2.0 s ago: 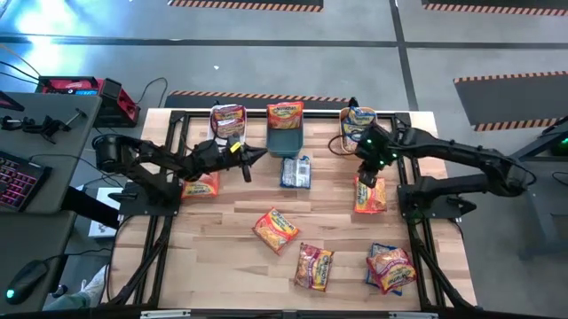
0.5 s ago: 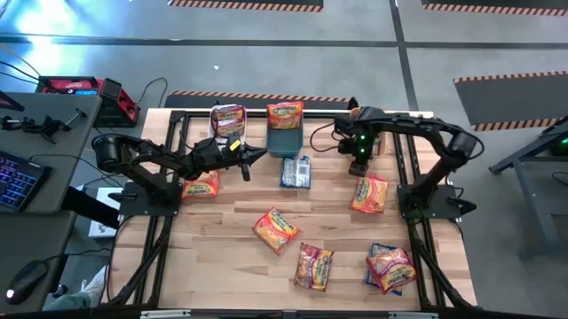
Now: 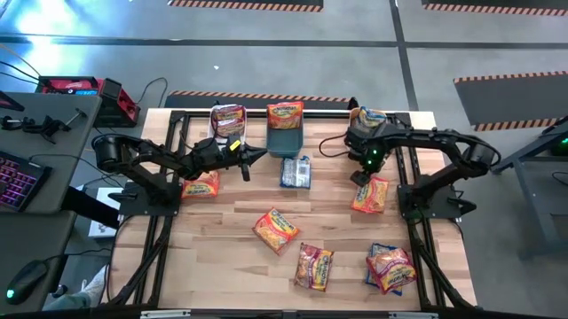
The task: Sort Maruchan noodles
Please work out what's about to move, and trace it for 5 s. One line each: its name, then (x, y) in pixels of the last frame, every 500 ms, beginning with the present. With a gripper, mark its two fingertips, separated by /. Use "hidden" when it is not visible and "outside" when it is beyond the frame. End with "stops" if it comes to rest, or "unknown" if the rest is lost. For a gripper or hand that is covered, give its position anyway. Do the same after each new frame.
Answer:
orange noodle packet: (370, 194) (370, 195) (371, 196) (371, 196) (363, 198) (351, 202) (349, 202) (336, 195) (329, 191) stops
robot's left gripper: (268, 151)/(268, 151) (269, 153)/(269, 153) (271, 156)/(271, 156) (271, 157)/(271, 158) (271, 158)/(271, 158) (271, 158)/(271, 158) (271, 169)/(271, 170) (291, 180)/(291, 182) (310, 183)/(312, 190) (318, 185)/(319, 193) (318, 189)/(318, 190)
robot's right gripper: (361, 183)/(369, 175) (359, 182)/(363, 178) (355, 177)/(355, 177) (371, 186)/(374, 183) (377, 189)/(378, 189) (352, 193)/(352, 193) (367, 195)/(370, 192) (346, 203)/(347, 202) (340, 195)/(340, 195) (335, 194)/(335, 194) (333, 193)/(333, 193)

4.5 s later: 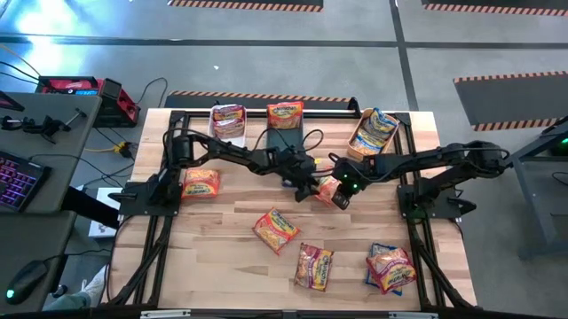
orange noodle packet: (329, 191) (329, 190) (328, 189) (327, 188) (327, 188) (328, 193) (315, 187) (300, 180) stops
robot's left gripper: (318, 185)/(319, 193) (318, 190)/(318, 190) (315, 181)/(315, 181) (316, 182)/(317, 191) (317, 185)/(317, 191) (318, 194)/(318, 195) (305, 180)/(305, 180) (298, 169)/(298, 170) (277, 177)/(278, 180) (274, 173)/(279, 176) (283, 173)/(287, 175)
robot's right gripper: (335, 194)/(335, 194) (333, 193)/(333, 193) (334, 186)/(334, 186) (334, 184)/(334, 184) (334, 184)/(334, 184) (337, 184)/(337, 184) (332, 189)/(332, 189) (323, 183)/(324, 177) (321, 180)/(324, 171) stops

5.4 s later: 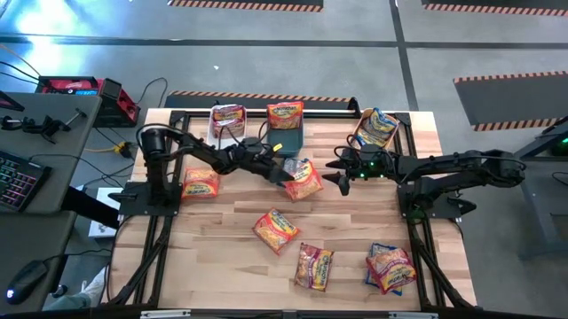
orange noodle packet: (302, 182) (297, 178) (292, 175) (290, 168) (284, 158) (286, 145) (285, 128) (283, 123) (283, 125) stops
robot's left gripper: (292, 177)/(294, 179) (292, 176)/(292, 176) (288, 169)/(288, 169) (289, 161)/(289, 161) (286, 153)/(286, 153) (284, 141)/(284, 143) (266, 127)/(266, 130) (255, 128)/(257, 131) stops
robot's right gripper: (322, 176)/(325, 166) (322, 174)/(325, 165) (319, 173)/(322, 161) (303, 164)/(302, 148) (291, 158)/(289, 147) (290, 147)/(290, 145) (291, 119)/(291, 119) (286, 119)/(286, 118) (287, 124)/(287, 124) (286, 124)/(286, 123) (291, 120)/(292, 111)

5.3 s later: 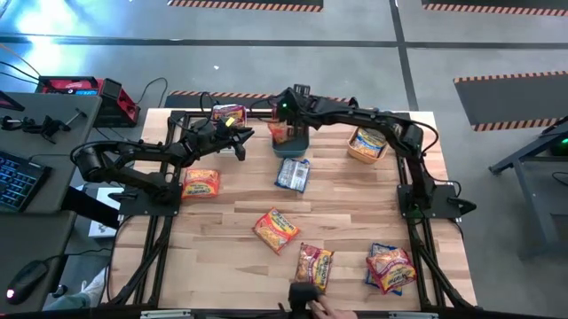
maroon noodle packet: (391, 270) (391, 270) (391, 270) (391, 270) (391, 270) (391, 270) (392, 270) (392, 270) (388, 269) (366, 241) (326, 213)
blue noodle packet: (385, 269) (385, 269) (385, 269) (385, 269) (385, 269) (385, 269) (385, 269) (384, 269) (380, 270) (365, 268) (361, 266)
robot's left gripper: (253, 129)/(254, 131) (253, 129)/(254, 131) (256, 134)/(257, 136) (270, 153)/(270, 153) (283, 154)/(283, 154) (285, 155)/(285, 155) (286, 160)/(286, 160) (287, 166)/(287, 166) (287, 165)/(287, 165) (287, 160)/(287, 160) (285, 150)/(285, 150)
robot's right gripper: (290, 113)/(292, 104) (300, 108)/(300, 107) (319, 135)/(319, 135) (326, 163)/(326, 163) (349, 213)/(349, 213) (369, 275)/(373, 273) (375, 293)/(392, 286) (382, 285)/(393, 281) (384, 282)/(385, 282) (357, 244)/(357, 244) (323, 181)/(323, 181)

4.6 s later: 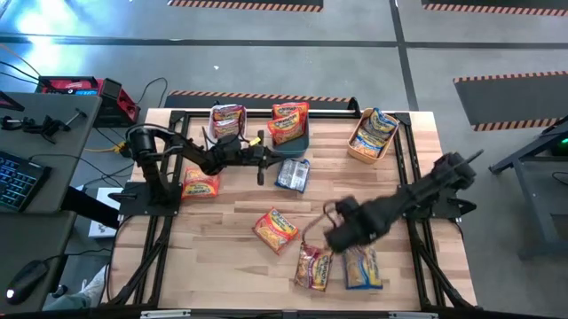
maroon noodle packet: (359, 232) (318, 209) (308, 204) (308, 203) (306, 203) (302, 204) (306, 190) (313, 180) (318, 179) (316, 177) (312, 175)
robot's left gripper: (287, 158)/(287, 158) (285, 149)/(285, 149) (273, 153)/(273, 153) (273, 155)/(273, 155) (272, 150)/(272, 150) (273, 155)/(273, 155) (289, 168)/(286, 175) (299, 166)/(294, 176) (295, 164)/(293, 171) (291, 165)/(291, 169) (292, 164)/(292, 167)
robot's right gripper: (350, 229)/(350, 229) (320, 177)/(320, 177) (323, 204)/(323, 204) (326, 203)/(331, 204) (313, 198)/(321, 198) (308, 192)/(308, 191) (300, 178)/(300, 178) (298, 169)/(298, 169) (324, 187)/(325, 185) (320, 175)/(328, 172) (318, 174)/(323, 172)

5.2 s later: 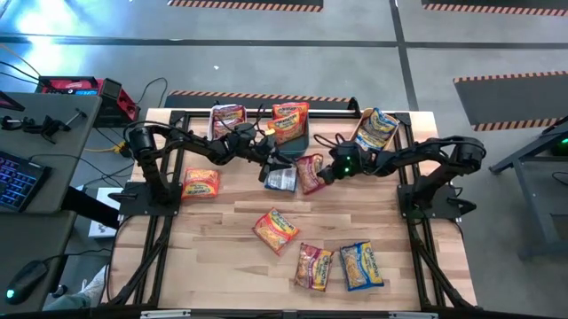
maroon noodle packet: (311, 174) (309, 176) (309, 180) (309, 184) (311, 187) (313, 189) (314, 191) (314, 191) (312, 190) (308, 187) (307, 184)
robot's left gripper: (292, 164)/(292, 167) (293, 160)/(292, 164) (299, 157)/(297, 167) (304, 157)/(302, 169) (310, 168)/(303, 178) (311, 168)/(306, 177) (312, 169)/(311, 169) (309, 173)/(309, 173) (304, 185)/(304, 185) (307, 185)/(307, 185) (307, 173)/(307, 173)
robot's right gripper: (317, 175)/(318, 175) (314, 176)/(314, 176) (312, 182)/(312, 182) (310, 183)/(310, 183) (309, 185)/(309, 185) (318, 184)/(318, 184) (334, 179)/(334, 179) (331, 194)/(335, 191) (319, 195)/(327, 192) (312, 191)/(318, 188) (315, 189)/(315, 189)

